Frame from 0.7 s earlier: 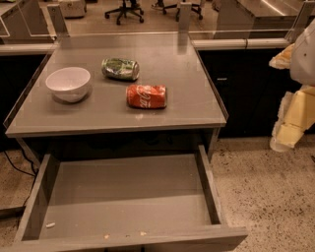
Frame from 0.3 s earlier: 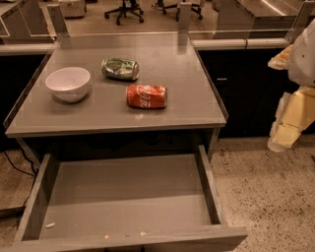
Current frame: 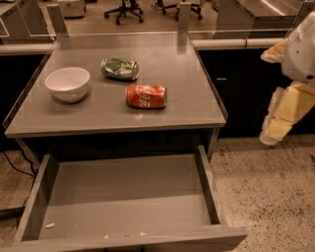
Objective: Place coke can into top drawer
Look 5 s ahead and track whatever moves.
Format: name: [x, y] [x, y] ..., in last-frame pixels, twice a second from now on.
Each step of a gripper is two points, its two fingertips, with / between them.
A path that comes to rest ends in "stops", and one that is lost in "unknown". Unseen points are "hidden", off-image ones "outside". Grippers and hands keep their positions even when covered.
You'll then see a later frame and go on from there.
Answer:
robot gripper with yellow fingers: [266, 140]/[261, 57] [245, 126]/[252, 43] [235, 120]/[246, 35] [223, 116]/[235, 35] [194, 112]/[206, 41] [172, 113]/[186, 52] [160, 115]/[175, 59] [152, 116]/[168, 64] [149, 119]/[163, 69] [147, 113]/[158, 77] [148, 107]/[154, 83]

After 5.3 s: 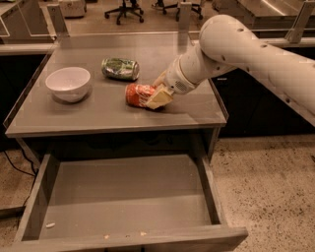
red coke can: [146, 96] [143, 95] [147, 89] [151, 94] [157, 118] [162, 142] [166, 157] [162, 161] [151, 173] [147, 179] [144, 186]
robot gripper with yellow fingers: [148, 105]/[153, 85] [146, 103]/[151, 82] [151, 99]/[155, 76] [156, 105]/[160, 80] [160, 129]/[166, 103] [165, 154]/[172, 126] [167, 170]/[174, 142] [164, 174]/[171, 146] [153, 185]/[160, 158] [149, 191]/[157, 165] [144, 197]/[153, 172]

